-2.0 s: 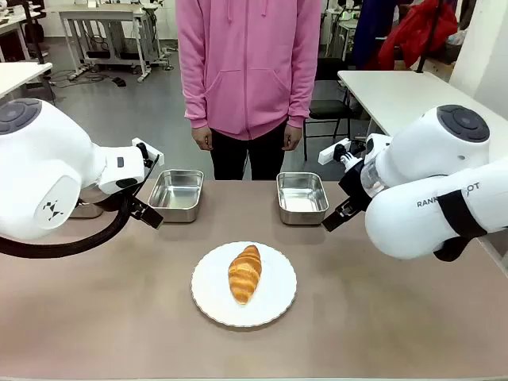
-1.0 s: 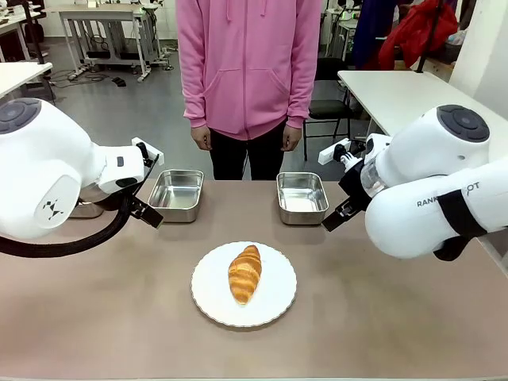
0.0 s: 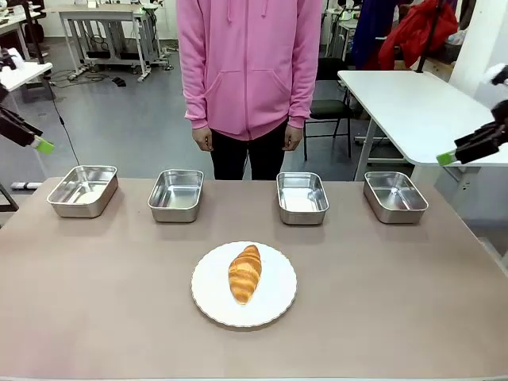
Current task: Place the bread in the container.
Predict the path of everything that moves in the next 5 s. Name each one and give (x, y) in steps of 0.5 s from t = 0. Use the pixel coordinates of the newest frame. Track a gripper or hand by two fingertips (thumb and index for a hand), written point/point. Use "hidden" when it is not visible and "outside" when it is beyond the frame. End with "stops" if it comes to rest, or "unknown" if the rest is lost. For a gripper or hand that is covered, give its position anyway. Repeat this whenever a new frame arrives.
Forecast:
robot's left gripper: (60, 154)/(50, 139) (47, 155)/(40, 141) (37, 147)/(29, 133) (16, 127)/(11, 116) (16, 118)/(10, 112) (21, 119)/(15, 113) stops
robot's right gripper: (454, 146)/(437, 159) (460, 150)/(447, 164) (466, 143)/(453, 156) (473, 125)/(462, 136) (477, 121)/(466, 132) stops

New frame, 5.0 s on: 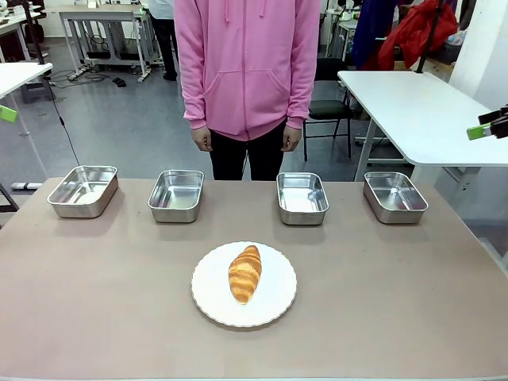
hand on the left: (210, 150)/(206, 152) (211, 150)/(207, 151) (211, 150)/(207, 151) (211, 150)/(207, 151) (212, 151)/(208, 151) (212, 151)/(208, 151) (213, 149)/(209, 150) (217, 148)/(214, 150) (229, 149)/(225, 150) (226, 146)/(223, 148) (215, 146)/(212, 148)
hand on the right: (283, 149)/(287, 151) (283, 150)/(287, 151) (283, 149)/(287, 151) (283, 150)/(287, 151) (283, 150)/(287, 151) (284, 151)/(289, 153) (286, 157)/(295, 162) (288, 163)/(297, 172) stops

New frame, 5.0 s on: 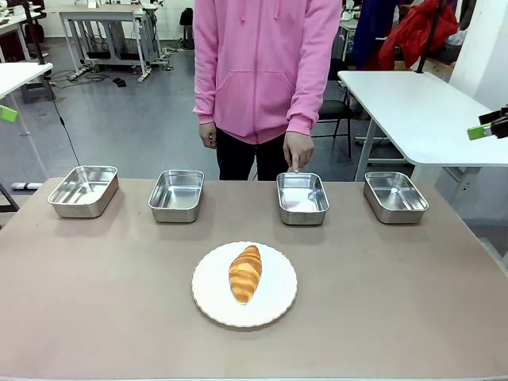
hand on the left: (215, 146)/(212, 148) (202, 148)/(198, 150) (202, 151)/(198, 152) stops
robot's right gripper: (478, 123)/(467, 134) (402, 128)/(381, 141) (331, 169)/(300, 178) (328, 176)/(296, 183) (317, 197)/(280, 202) (278, 231)/(235, 229) (263, 256)/(223, 251) (268, 259)/(228, 255) (273, 272)/(233, 267) (258, 268)/(219, 260) (259, 269)/(219, 262)

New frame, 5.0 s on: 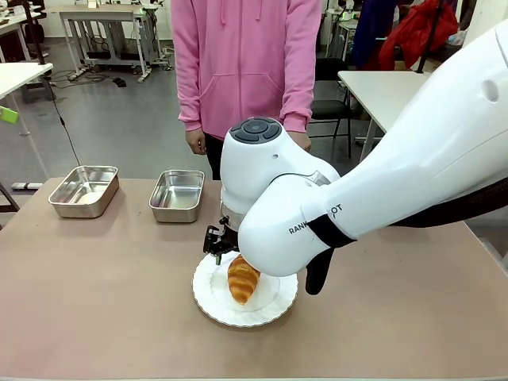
golden croissant: (244, 275) (244, 275) (243, 275) (242, 275) (244, 266) (258, 220) (304, 182) (304, 182) (304, 182) (309, 187) (304, 190)
robot's right gripper: (259, 269)/(219, 262) (264, 279)/(226, 272) (256, 282)/(228, 277) (254, 282)/(230, 278) (256, 272)/(232, 268) (269, 224)/(244, 223) (309, 184)/(287, 186) (309, 185)/(289, 187) (309, 186)/(289, 188) (313, 189)/(295, 190) (309, 191)/(289, 193)

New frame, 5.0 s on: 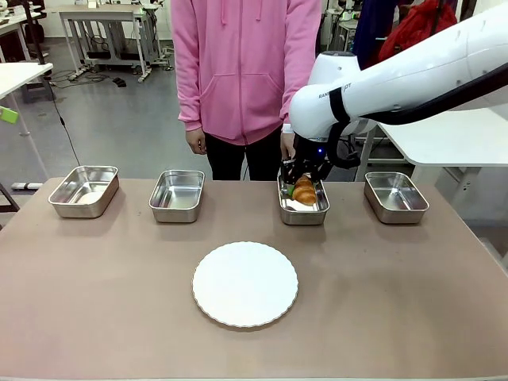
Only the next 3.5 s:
golden croissant: (304, 190) (297, 200) stops
hand on the right: (288, 165)/(298, 174) (288, 165)/(298, 174) (287, 163)/(297, 172) (287, 163)/(297, 172) (284, 159)/(292, 167) (279, 153)/(286, 158) (282, 150)/(286, 153) (282, 150)/(286, 151)
robot's right gripper: (309, 191)/(289, 193) (313, 189)/(286, 191) (312, 185)/(284, 187) (312, 186)/(284, 188) (312, 186)/(284, 188) (311, 176)/(281, 179) (336, 193)/(302, 201) (349, 211)/(313, 216)

